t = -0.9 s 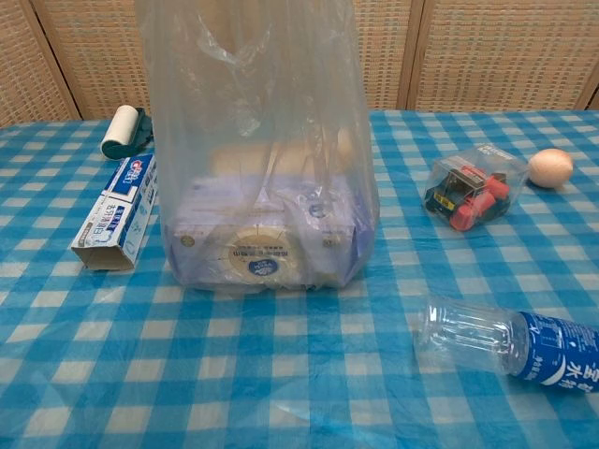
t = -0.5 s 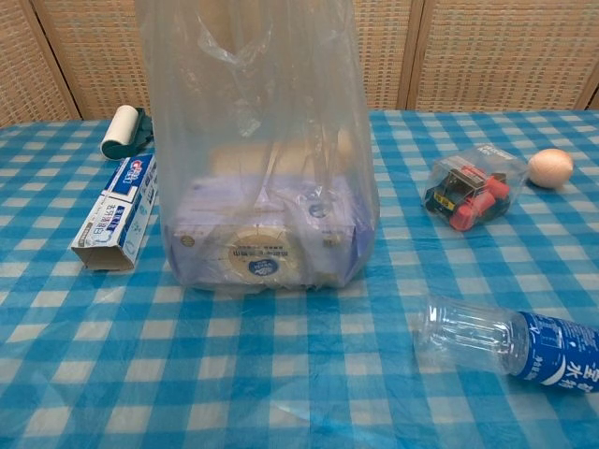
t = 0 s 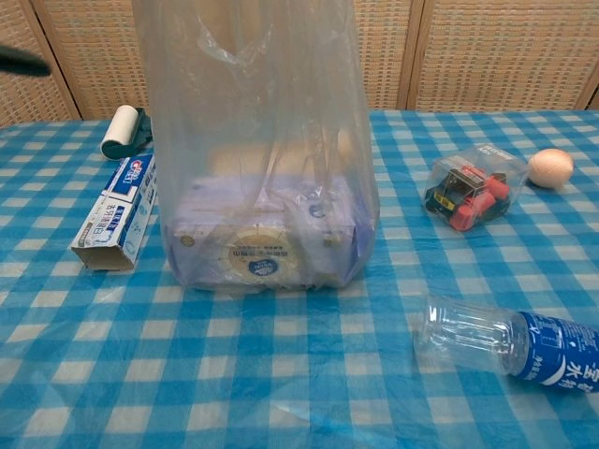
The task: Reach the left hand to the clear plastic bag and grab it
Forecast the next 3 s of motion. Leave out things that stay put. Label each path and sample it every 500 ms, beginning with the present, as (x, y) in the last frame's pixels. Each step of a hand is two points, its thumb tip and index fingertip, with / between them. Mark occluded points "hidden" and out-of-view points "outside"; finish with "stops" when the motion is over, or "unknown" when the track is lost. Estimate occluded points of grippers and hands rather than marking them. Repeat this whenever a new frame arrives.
clear plastic bag with wipes pack inside: (261, 150) (260, 150) (269, 152) (279, 159) (287, 158) (298, 163) (278, 145)
black robot hand: (49, 69)/(61, 0) (158, 53)/(173, 0) outside (329, 16)/(332, 0) (314, 15)/(344, 0) outside outside

